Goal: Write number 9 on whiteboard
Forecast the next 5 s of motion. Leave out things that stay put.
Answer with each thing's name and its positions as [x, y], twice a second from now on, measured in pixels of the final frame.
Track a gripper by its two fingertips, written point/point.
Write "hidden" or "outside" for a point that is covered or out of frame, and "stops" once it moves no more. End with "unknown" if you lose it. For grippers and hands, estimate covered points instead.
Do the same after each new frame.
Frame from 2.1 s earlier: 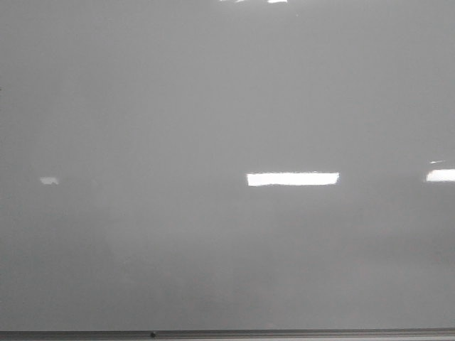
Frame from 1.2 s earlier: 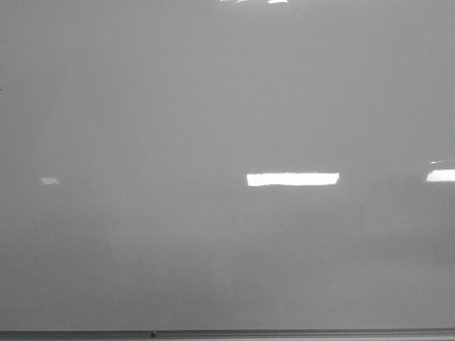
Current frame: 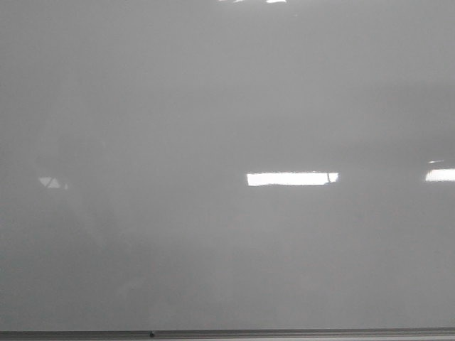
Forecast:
whiteboard marker with red attachment: hidden hidden hidden hidden hidden hidden hidden [157, 100] [169, 101] [171, 100] [212, 94]
robot's left gripper: outside outside outside outside outside outside [18, 173]/[27, 174] [166, 209]/[163, 224] [184, 217]/[180, 234] [186, 213]/[184, 229] [163, 164]/[171, 209]
robot's right gripper: outside outside outside outside outside outside outside outside [192, 23]/[235, 31] [149, 93]/[175, 91] [180, 74]/[195, 74]

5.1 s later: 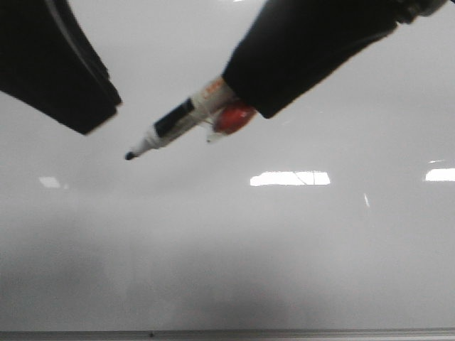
whiteboard marker with red attachment: [220, 93] [249, 71] [244, 63] [236, 62] [227, 80] [222, 165] [142, 150] [43, 127] [27, 113] [28, 99] hidden
robot's left gripper: [137, 146]/[145, 182] outside outside outside outside outside outside [56, 206]/[36, 273] [56, 223]/[48, 248] [39, 208]/[38, 222] outside
robot's right gripper: [215, 80]/[228, 79] [262, 54]/[275, 57] [226, 53]/[239, 56] [191, 95]/[203, 98] [233, 59]/[244, 63] [227, 180]/[239, 181] [152, 110]/[161, 101] [22, 116]/[39, 99] outside/[8, 90] outside outside

